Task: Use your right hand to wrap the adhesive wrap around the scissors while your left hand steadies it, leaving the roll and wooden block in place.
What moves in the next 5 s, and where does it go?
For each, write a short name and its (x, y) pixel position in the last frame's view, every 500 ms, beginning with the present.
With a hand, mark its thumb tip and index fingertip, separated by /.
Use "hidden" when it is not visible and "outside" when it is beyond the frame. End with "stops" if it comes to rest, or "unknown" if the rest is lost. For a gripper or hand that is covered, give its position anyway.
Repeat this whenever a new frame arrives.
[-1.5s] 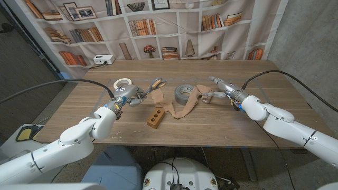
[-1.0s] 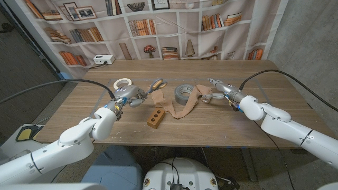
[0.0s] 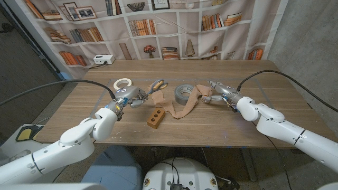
tan adhesive wrap: (183, 100) (183, 100) (183, 100) (183, 100) (183, 100) (183, 99) (183, 99) (184, 98) (185, 96) (187, 95) (190, 91)
right robot hand: (203, 99)/(209, 82) (203, 99)/(209, 83) (203, 100)/(209, 84) (203, 99)/(210, 84) (203, 98)/(209, 84) (204, 96)/(208, 84) (206, 94)/(208, 83) (209, 91)/(210, 81) (215, 85)/(216, 76) (220, 80)/(221, 71) (225, 73)/(226, 64)

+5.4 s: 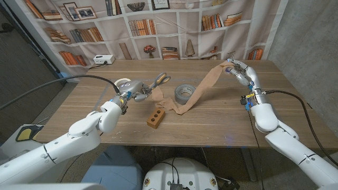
grey and yellow scissors: (158, 82) (155, 74) (157, 71) (159, 68) (164, 67) (171, 69) (178, 71) (181, 73) (184, 75) (187, 78) (188, 80)
tan adhesive wrap: (191, 90) (191, 89) (190, 88) (189, 86) (190, 83) (190, 80) (189, 76) (186, 73) (183, 70) (181, 66) (182, 63)
left robot hand: (148, 94)/(151, 90) (146, 87)/(148, 82) (146, 83)/(149, 78) (149, 80)/(152, 75) (154, 79)/(156, 74) (160, 79)/(163, 75) (166, 81)/(170, 76) (169, 82)/(172, 77) (172, 84)/(175, 78) (175, 85)/(177, 80) (176, 87)/(178, 82)
right robot hand: (228, 70)/(229, 60) (227, 68)/(227, 57) (223, 68)/(222, 56) (220, 67)/(219, 53) (219, 64)/(217, 49) (218, 60)/(215, 45) (216, 56)/(213, 40) (210, 52)/(206, 36) (203, 48)/(199, 31) (199, 43)/(194, 26) (199, 37)/(195, 21)

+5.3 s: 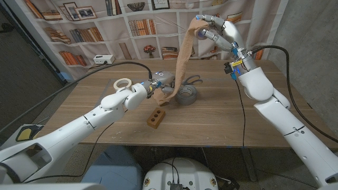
grey and yellow scissors: (189, 81) (189, 83) (191, 85) (192, 85) (193, 84) (193, 82) (193, 81) (191, 78) (188, 72) (183, 65) (173, 58)
tan adhesive wrap: (183, 61) (184, 59) (187, 62) (189, 68) (190, 72) (190, 74) (189, 75) (188, 75) (184, 74) (183, 72) (181, 72)
left robot hand: (176, 89)/(178, 83) (176, 91)/(179, 85) (178, 92)/(180, 87) (178, 93)/(181, 87) (179, 92)/(181, 87) (179, 91)/(181, 85) (178, 90)/(181, 85) (176, 87)/(179, 82) (171, 82)/(175, 77) (166, 77)/(169, 72) (157, 72)/(160, 66)
right robot hand: (201, 33)/(198, 17) (202, 27)/(199, 13) (203, 29)/(200, 17) (206, 33)/(204, 25) (210, 39)/(209, 32) (212, 43)/(210, 37) (213, 47)/(211, 41) (214, 52)/(213, 46) (216, 57)/(215, 52) (217, 64)/(217, 59) (219, 71)/(219, 66)

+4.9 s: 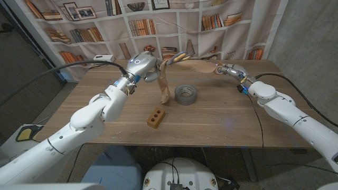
grey and yellow scissors: (175, 59) (166, 55) (160, 52) (159, 52) (160, 53) (163, 57) (170, 63) (177, 67) (182, 69) (184, 72) (186, 77)
tan adhesive wrap: (182, 72) (178, 73) (175, 74) (174, 77) (174, 78) (175, 80) (179, 81) (180, 79) (181, 78) stops
left robot hand: (159, 73)/(162, 67) (151, 69)/(154, 63) (147, 67)/(149, 61) (147, 66)/(149, 60) (147, 66)/(149, 61) (151, 69)/(153, 64) (157, 73)/(160, 69) (163, 76)/(166, 71) (168, 78)/(170, 73) (171, 80)/(173, 75) (172, 83)/(175, 78)
right robot hand: (219, 70)/(219, 65) (220, 75)/(219, 70) (217, 77)/(215, 71) (212, 77)/(209, 70) (209, 78)/(205, 69) (207, 77)/(202, 67) (205, 74)/(199, 63) (203, 71)/(196, 60) (202, 69)/(195, 57) (200, 67)/(192, 55) (196, 64)/(189, 51)

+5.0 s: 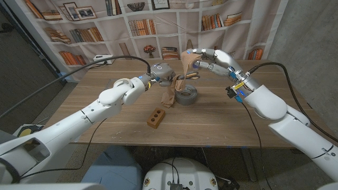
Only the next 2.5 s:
grey and yellow scissors: (186, 77) (187, 81) (189, 83) (187, 84) stops
left robot hand: (172, 83)/(175, 78) (173, 87)/(176, 82) (173, 89)/(176, 84) (172, 90)/(176, 85) (171, 90)/(175, 85) (169, 90)/(173, 85)
right robot hand: (196, 64)/(189, 51) (193, 60)/(185, 47) (194, 56)/(187, 45) (197, 53)/(191, 43) (201, 52)/(196, 44) (204, 53)/(201, 47)

